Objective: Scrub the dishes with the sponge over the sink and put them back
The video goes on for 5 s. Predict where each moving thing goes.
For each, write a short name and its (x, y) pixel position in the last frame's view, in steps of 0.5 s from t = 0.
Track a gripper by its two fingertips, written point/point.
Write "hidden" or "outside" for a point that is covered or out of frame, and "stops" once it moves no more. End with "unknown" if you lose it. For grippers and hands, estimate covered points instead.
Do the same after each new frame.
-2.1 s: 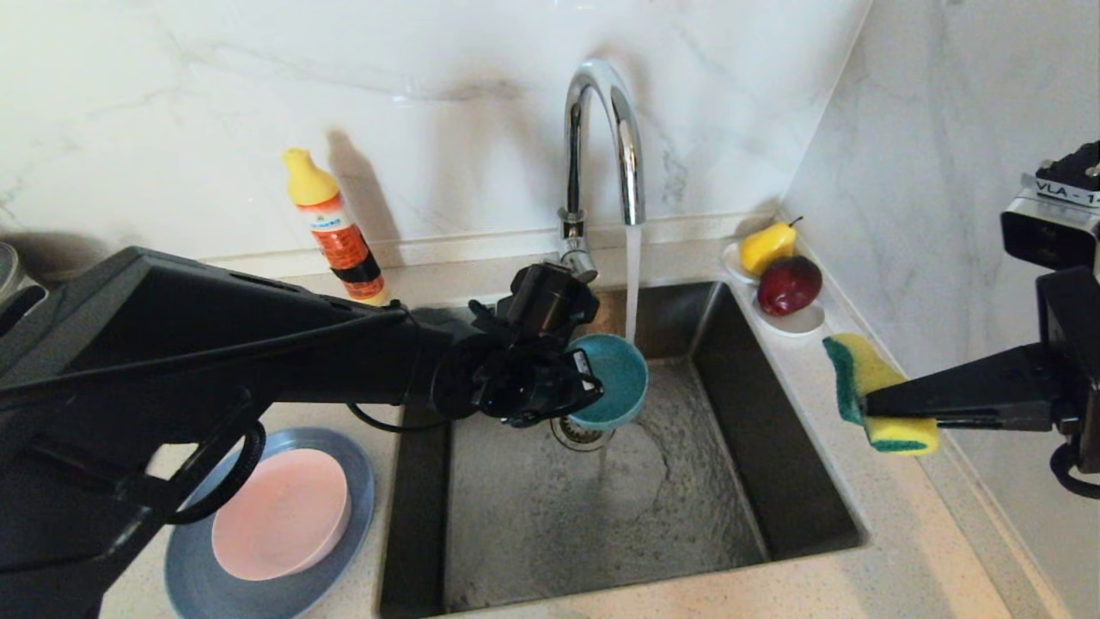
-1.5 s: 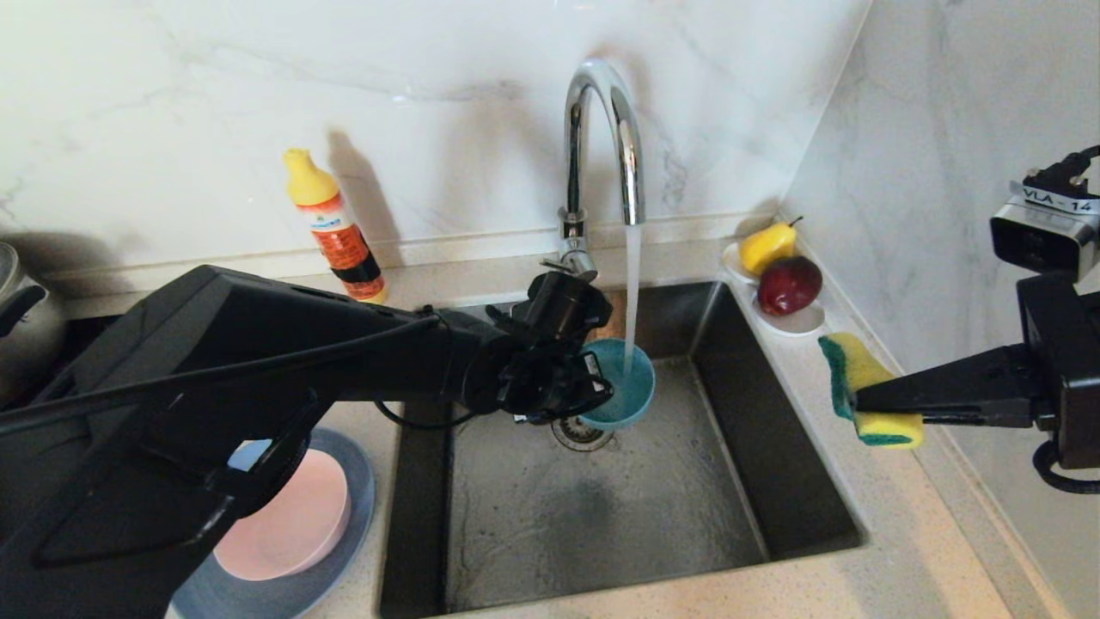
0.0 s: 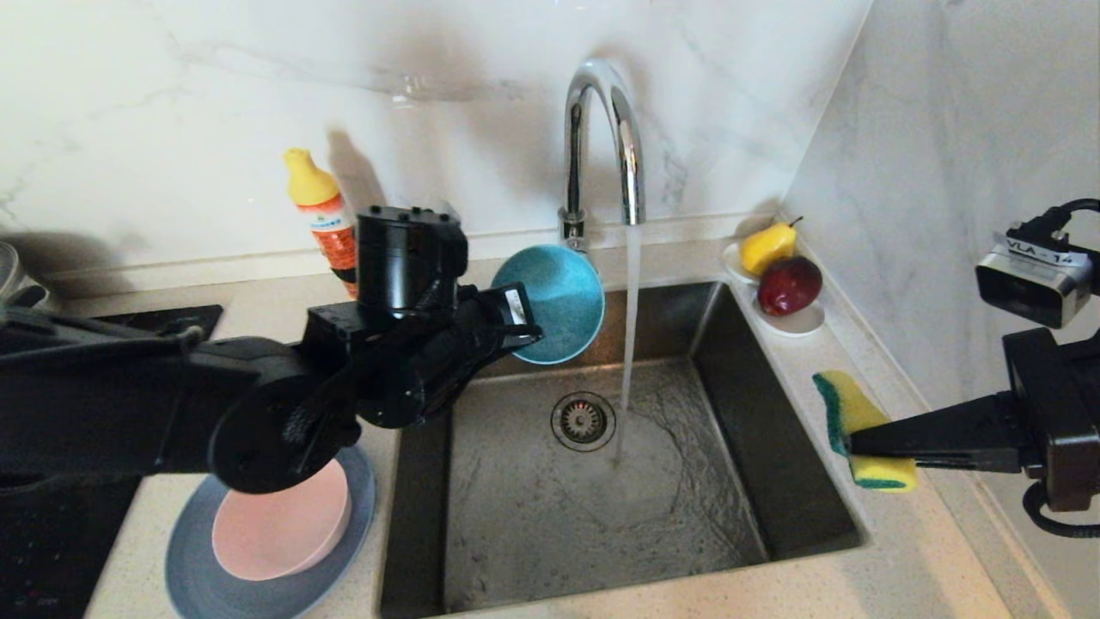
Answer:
teal bowl: (547, 304) (519, 253) (492, 201) (466, 162) (449, 189) (383, 242) (252, 271) (120, 300) (79, 339) (91, 379) (96, 394)
yellow-green sponge: (864, 430) (854, 435) (844, 441) (833, 444) (832, 449) (838, 459) (841, 469) (844, 480) (847, 492) (852, 498) (852, 502)
robot's left gripper: (501, 303)/(504, 302) (470, 222)/(473, 222) (437, 171)/(441, 171) (408, 140)/(411, 140) (406, 157)/(410, 157) (353, 208)/(355, 207) (107, 249)/(110, 247) outside (37, 384)/(39, 382) (53, 426)/(55, 424) (47, 443)/(65, 422)
robot's right gripper: (856, 440)/(857, 441) (845, 454)/(846, 455) (835, 452)/(836, 453) (826, 453)/(826, 454) (824, 452)/(825, 453) (838, 463)/(839, 464) (849, 483)/(850, 484) (843, 497)/(844, 498) (841, 502)/(842, 503) (846, 511)/(846, 512) (846, 513)/(848, 514)

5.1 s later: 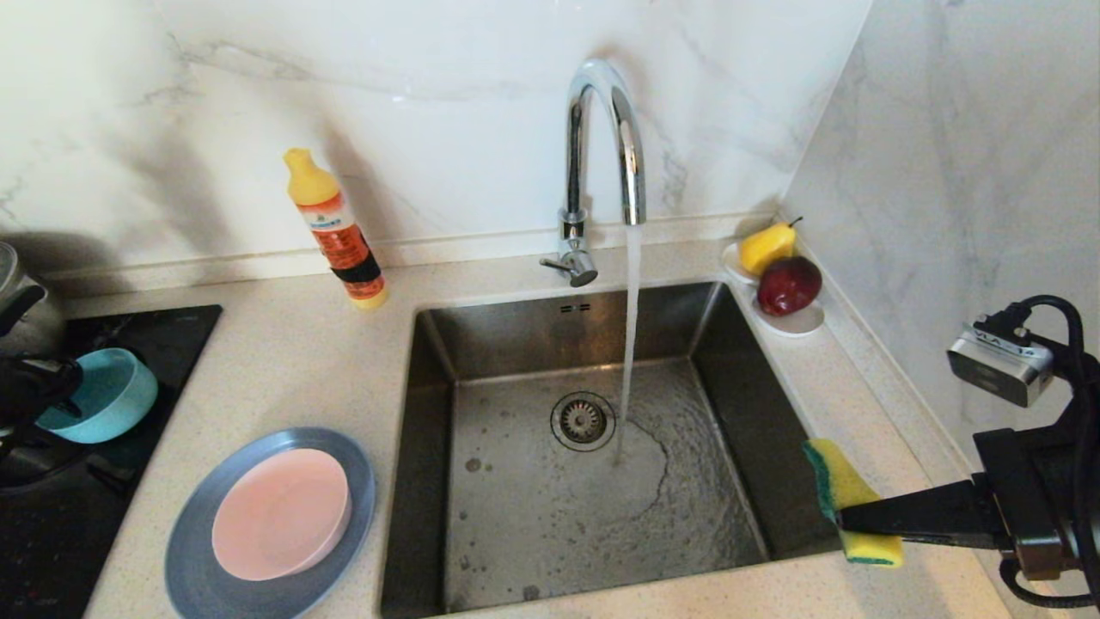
pink bowl: (282, 514) (282, 514) (282, 514) (282, 514) (282, 514) (282, 514) (282, 514) (278, 512) (264, 505) (243, 499) (229, 495)
blue plate: (270, 524) (270, 524) (270, 524) (270, 524) (270, 524) (270, 524) (270, 524) (266, 524) (253, 524) (233, 522) (218, 521)
yellow-green sponge: (852, 502) (854, 507) (855, 512) (856, 517) stops
robot's left gripper: (43, 444)/(67, 416) outside/(42, 320) (80, 384)/(95, 374) (163, 516)/(172, 513) (169, 549)/(244, 520) (186, 551)/(280, 512) (205, 543)/(301, 502) (200, 530)/(298, 487) (176, 523)/(274, 476) (143, 518)/(244, 469) (139, 533)/(240, 478)
robot's right gripper: (847, 513)/(848, 514) (847, 515)/(848, 516) (852, 527)/(853, 528) stops

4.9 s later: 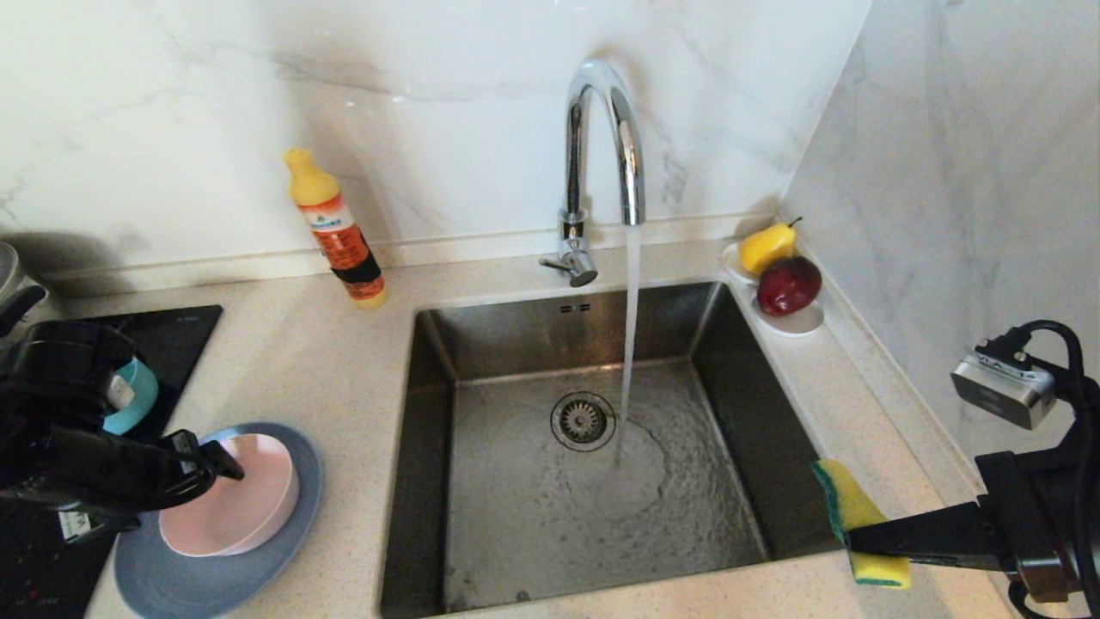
pink bowl: (229, 495) (229, 495) (222, 477) (217, 461) (226, 461) (242, 460) (242, 461) (243, 460) (245, 460) (243, 456) (194, 413)
robot's left gripper: (134, 525)/(236, 473) (145, 537)/(244, 479) (159, 531)/(226, 490) (175, 515)/(192, 504) (179, 496)/(184, 494) (187, 500)/(205, 490) (173, 513)/(238, 472) (174, 522)/(253, 471) (212, 501)/(221, 495) (208, 495)/(210, 494) (152, 449)/(153, 448)

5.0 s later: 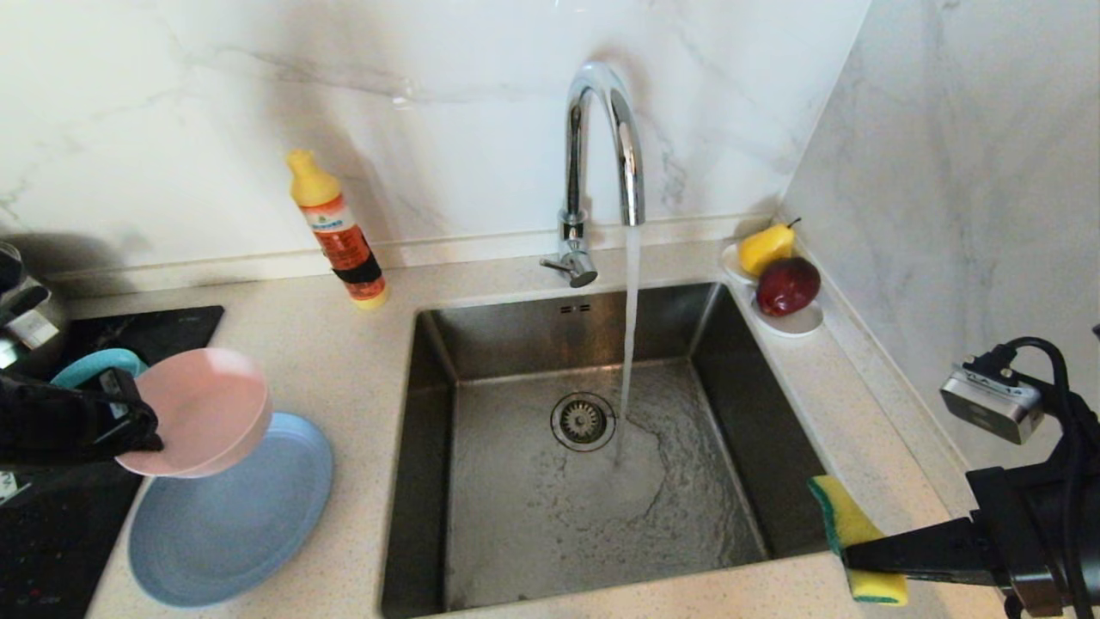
pink bowl: (194, 413) (243, 388) (358, 379) (479, 370) (600, 361) (619, 372) (617, 374) (603, 355) (555, 302) (524, 263) (504, 218)
yellow-green sponge: (856, 540) (861, 538) (877, 540) (894, 543) (911, 545) (913, 542) (911, 539) (912, 532) (904, 522) (890, 515) (882, 515)
robot's left gripper: (152, 449)/(153, 448) (203, 420)/(205, 419) (389, 412)/(390, 412) (507, 396)/(508, 395) (554, 380)/(555, 380) (573, 390)/(573, 390) (572, 395)/(573, 395) (555, 373)/(556, 372) (495, 310)/(496, 309) (474, 274)/(475, 274) (450, 219)/(451, 218)
robot's right gripper: (851, 552)/(852, 553) (856, 551)/(857, 552) (886, 556)/(887, 557) (904, 561)/(905, 562) (905, 558)/(906, 559) (906, 553)/(907, 554) (906, 551)/(907, 552) (907, 543)/(907, 543) (898, 533)/(899, 534) (883, 526)/(884, 527) (874, 526)/(875, 527)

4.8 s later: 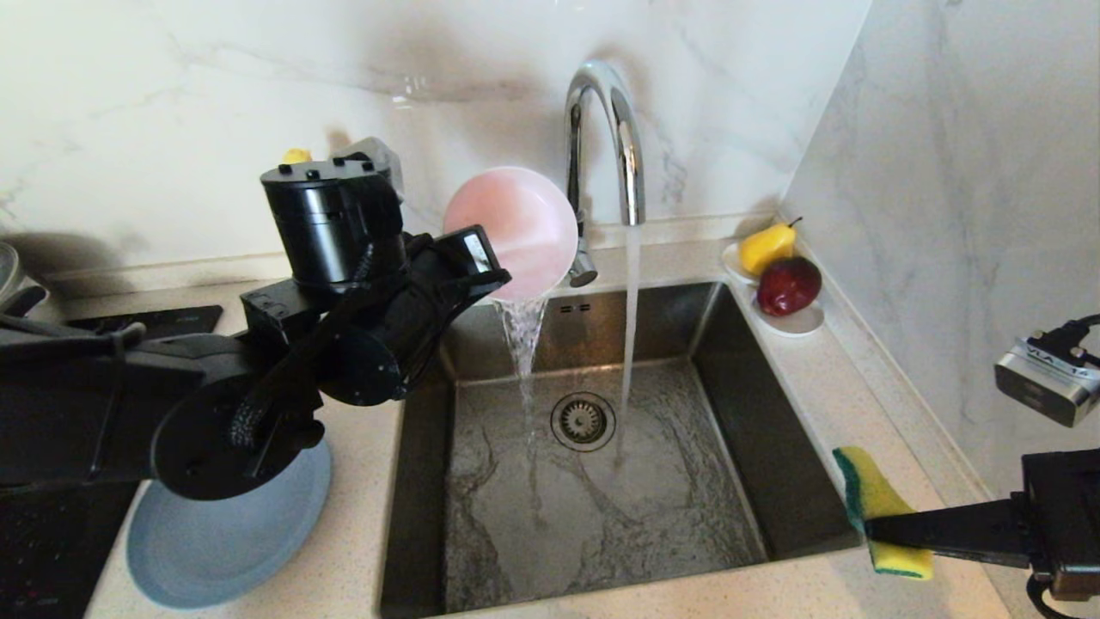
pink bowl: (509, 234) (496, 197) (490, 187) (504, 311) (533, 419) (572, 444) (579, 437) (575, 424) (571, 418) (567, 434) (566, 433)
yellow-green sponge: (882, 512) (883, 519) (883, 521) (893, 518) (866, 512) (773, 496) (680, 475) (627, 449) (585, 426) (576, 412) (603, 411)
robot's left gripper: (460, 242)/(461, 242) (450, 206)/(451, 205) (445, 196)/(446, 196) (466, 298)/(467, 298) (487, 411)/(488, 411) (522, 442)/(524, 442) (527, 424)/(528, 424) (525, 413)/(526, 413) (519, 416)/(520, 415) (515, 429)/(516, 429) (513, 428)/(515, 427)
robot's right gripper: (874, 524)/(875, 525) (877, 530)/(878, 531) (877, 532)/(877, 532) (886, 528)/(887, 529) (866, 522)/(867, 523) (772, 509)/(773, 509) (648, 488)/(650, 488) (585, 457)/(587, 457) (581, 435)/(582, 436) (571, 416)/(572, 416) (611, 406)/(613, 406)

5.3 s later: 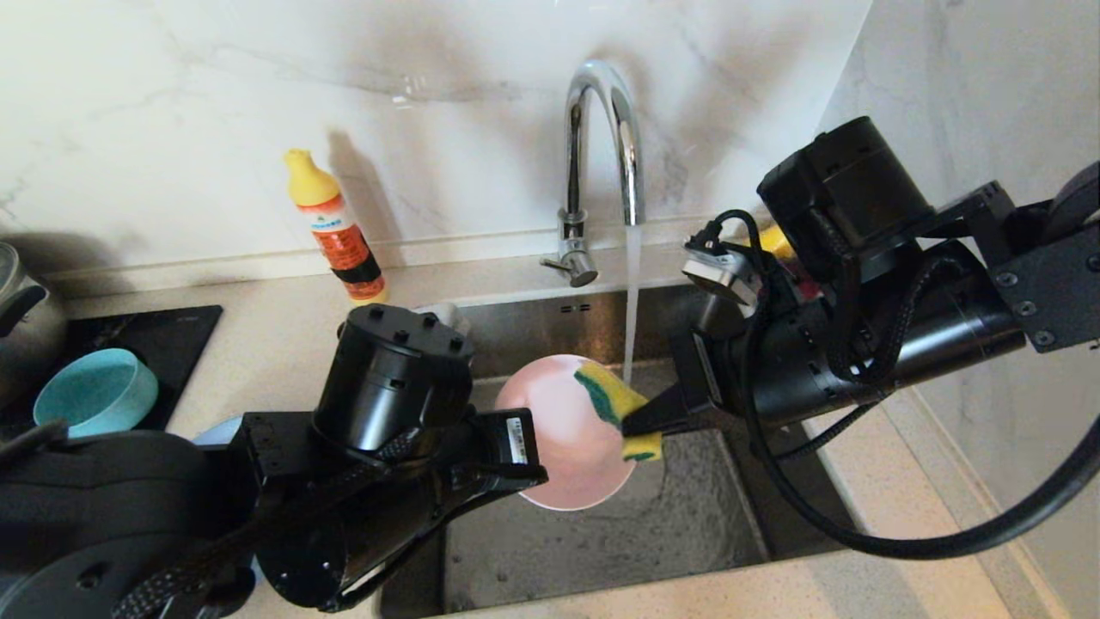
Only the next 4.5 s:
pink bowl: (566, 432) (568, 418) (566, 410) (562, 409) (560, 409) (556, 402) stops
yellow-green sponge: (619, 411) (589, 458) (566, 463) (577, 410) (604, 386) (586, 438) (580, 444) (586, 422) (593, 400) (607, 388)
robot's left gripper: (513, 425)/(514, 425) (516, 409)/(518, 409) (512, 404)/(513, 404) (509, 406)/(511, 406) (507, 406)/(508, 406) (503, 399)/(505, 399) (500, 396)/(501, 396) (498, 401)/(500, 401) stops
robot's right gripper: (633, 424)/(634, 424) (597, 472)/(599, 473) (554, 496)/(556, 496) (569, 395)/(571, 395) (609, 389)/(611, 390) (603, 445)/(604, 445) (545, 500)/(547, 500) (527, 451)/(528, 452) (580, 405)/(582, 405) (614, 380)/(615, 381)

